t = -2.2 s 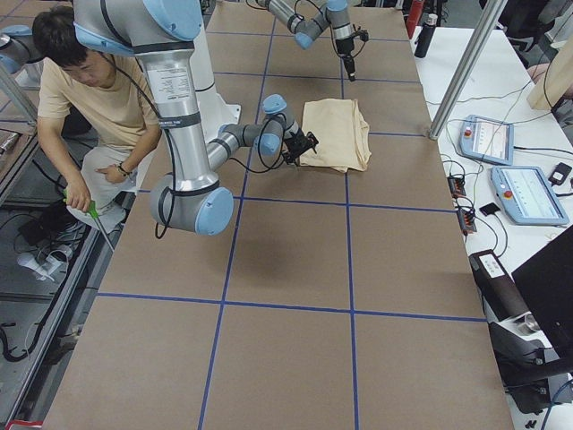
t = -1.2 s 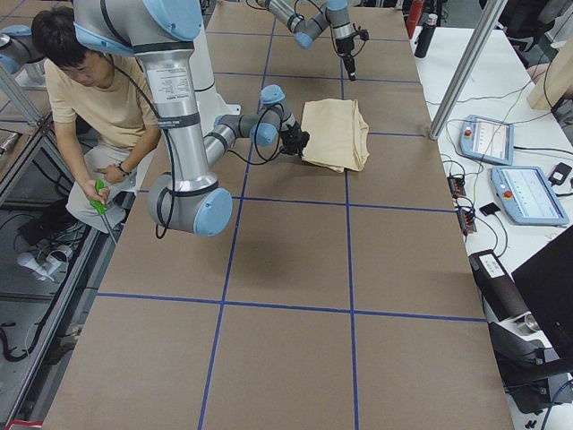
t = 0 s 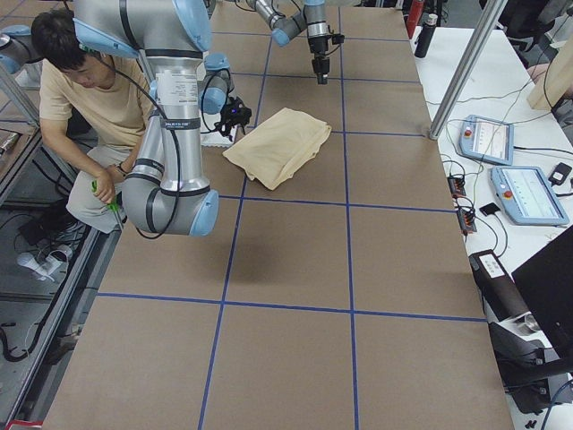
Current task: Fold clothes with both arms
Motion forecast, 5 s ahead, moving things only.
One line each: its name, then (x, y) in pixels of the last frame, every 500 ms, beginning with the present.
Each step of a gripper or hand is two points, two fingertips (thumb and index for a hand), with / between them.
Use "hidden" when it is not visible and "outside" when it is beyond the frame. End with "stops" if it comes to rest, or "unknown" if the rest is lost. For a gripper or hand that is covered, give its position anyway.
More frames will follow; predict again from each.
pale yellow shirt: (278, 147) (278, 147) (278, 147) (279, 147) (279, 146) (280, 145) (287, 141) (306, 130) (318, 124) stops
hand on the left: (114, 194)/(108, 202) (105, 199)/(99, 207) (95, 203)/(90, 211) (90, 203)/(86, 211) (97, 192)/(97, 201) (101, 186)/(103, 194) (100, 188)/(103, 195) (105, 186)/(108, 195) stops
robot's left gripper: (323, 84)/(326, 85) (290, 99)/(295, 102) (279, 107)/(284, 111) (281, 108)/(285, 112) (282, 109)/(286, 113) (285, 111)/(286, 112) (311, 109)/(311, 109) (351, 94)/(351, 94) (356, 89)/(362, 91) stops
robot's right gripper: (241, 136)/(231, 141) (299, 122)/(281, 134) (331, 135)/(315, 148) (334, 137)/(317, 151) (333, 141)/(317, 155) (331, 144)/(315, 157) (330, 145)/(314, 158) (325, 143)/(310, 156) (306, 134)/(291, 147) (285, 131)/(269, 143) (280, 132)/(264, 142)

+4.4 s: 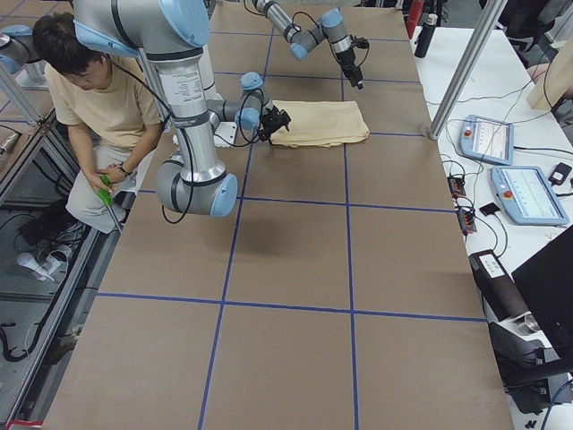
hand on the left: (106, 185)/(110, 193) (106, 184)/(108, 192) (106, 183)/(107, 191) (106, 182)/(105, 190) (104, 181)/(101, 189) (103, 180)/(98, 188) (102, 172)/(94, 181) (101, 158)/(92, 168) (101, 144)/(89, 154) (99, 136)/(93, 146) (97, 134)/(103, 143)
hand on the right: (98, 171)/(104, 182) (99, 171)/(105, 181) (100, 170)/(106, 181) (101, 170)/(107, 180) (102, 175)/(106, 185) (102, 180)/(105, 189) stops
robot's left gripper: (355, 87)/(361, 89) (354, 87)/(360, 89) (354, 86)/(360, 89) (354, 86)/(360, 88) (354, 85)/(360, 87) (342, 80)/(348, 81) (303, 80)/(311, 79) (282, 87)/(290, 87) (271, 94)/(280, 95) (269, 98)/(277, 100) (269, 102)/(276, 104)
robot's right gripper: (288, 132)/(273, 144) (280, 131)/(265, 143) (279, 132)/(268, 140) (284, 132)/(274, 139) (285, 133)/(279, 137) stops

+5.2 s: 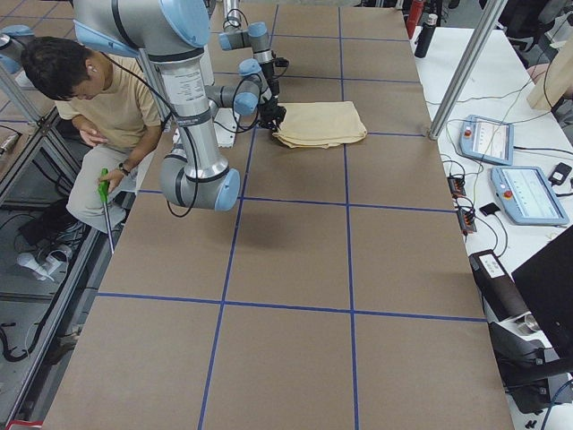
pale yellow shirt: (319, 125) (319, 125) (318, 124) (314, 122) (310, 121) (300, 120) (307, 119) (315, 119) (322, 118) stops
hand on the left: (97, 133)/(107, 142) (99, 135)/(108, 141) (100, 134)/(109, 139) (100, 133)/(109, 138) (100, 133)/(110, 138) (100, 133)/(109, 137) (102, 133)/(108, 139) (105, 133)/(106, 140) (108, 134)/(105, 142) stops
robot's left gripper: (268, 103)/(276, 104) (267, 105)/(272, 106) (267, 106)/(271, 106) (269, 105)/(269, 105) (263, 87)/(263, 87) (272, 68)/(272, 68) (306, 87)/(306, 87) (324, 88)/(324, 88) (333, 81)/(338, 82) (335, 70)/(342, 72) (338, 48)/(337, 52)
robot's right gripper: (279, 131)/(278, 132) (279, 131)/(278, 132) (279, 131)/(278, 132) (279, 131)/(278, 132) (274, 125)/(273, 126) (285, 110)/(284, 111) (318, 115)/(317, 116) (332, 118)/(331, 119) (366, 105)/(357, 113) (376, 118)/(363, 131) (380, 166)/(372, 183)

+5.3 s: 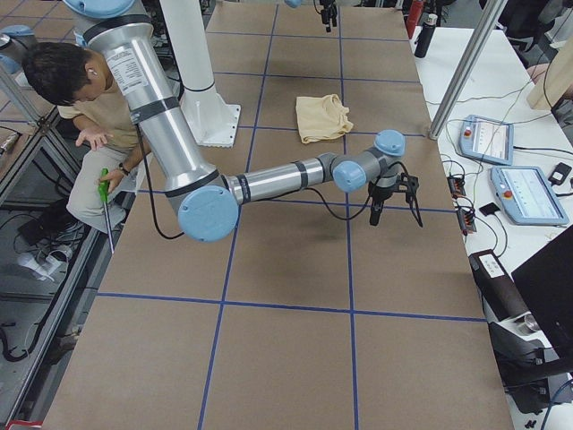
hand on the left: (111, 136)/(97, 150) outside outside (137, 163)/(132, 176) (106, 167)/(102, 174) (104, 166)/(99, 173) (106, 164)/(100, 171) (109, 169)/(101, 177) (112, 173)/(103, 183) (116, 178)/(110, 187) (118, 180)/(114, 190)
hand on the right: (99, 179)/(106, 193) outside outside (99, 180)/(107, 193) (100, 182)/(110, 194) (97, 178)/(106, 193) (93, 173)/(102, 191) (99, 178)/(106, 192) (105, 182)/(111, 193) (111, 185)/(119, 194) (115, 186)/(124, 194)
robot's left gripper: (334, 28)/(329, 33) (323, 6)/(313, 12) outside/(316, 3) outside outside outside outside stops
robot's right gripper: (378, 204)/(373, 224) (356, 254)/(357, 282) (330, 275)/(332, 306) (309, 268)/(311, 299) (307, 268)/(308, 299) (306, 270)/(307, 301) (306, 276)/(306, 307) (304, 282)/(304, 314) (305, 280)/(304, 313) (305, 279)/(304, 311) (308, 270)/(309, 302)

